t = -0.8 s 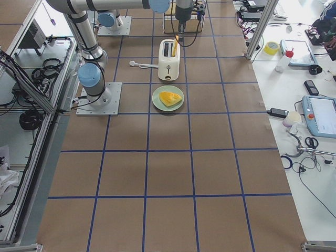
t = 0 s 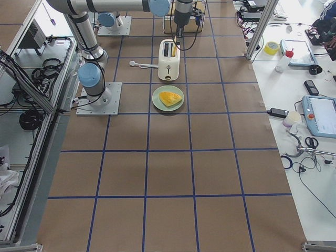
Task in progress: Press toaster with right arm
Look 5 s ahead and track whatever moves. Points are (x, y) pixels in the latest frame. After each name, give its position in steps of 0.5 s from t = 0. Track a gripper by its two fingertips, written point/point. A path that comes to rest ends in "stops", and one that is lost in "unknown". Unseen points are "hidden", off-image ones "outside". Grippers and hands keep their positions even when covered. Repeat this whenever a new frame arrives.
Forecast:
robot gripper: (177, 45)/(178, 45) (174, 55)/(175, 55) (171, 65)/(172, 65) (170, 67)/(171, 67) (169, 68)/(171, 68) (168, 70)/(170, 70) (168, 71)/(170, 71) (168, 72)/(170, 72) stops

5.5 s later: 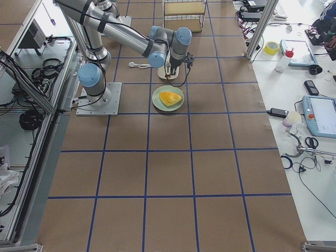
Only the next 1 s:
robot gripper: (169, 75)/(170, 75) (176, 62)/(178, 62) (184, 50)/(185, 50)

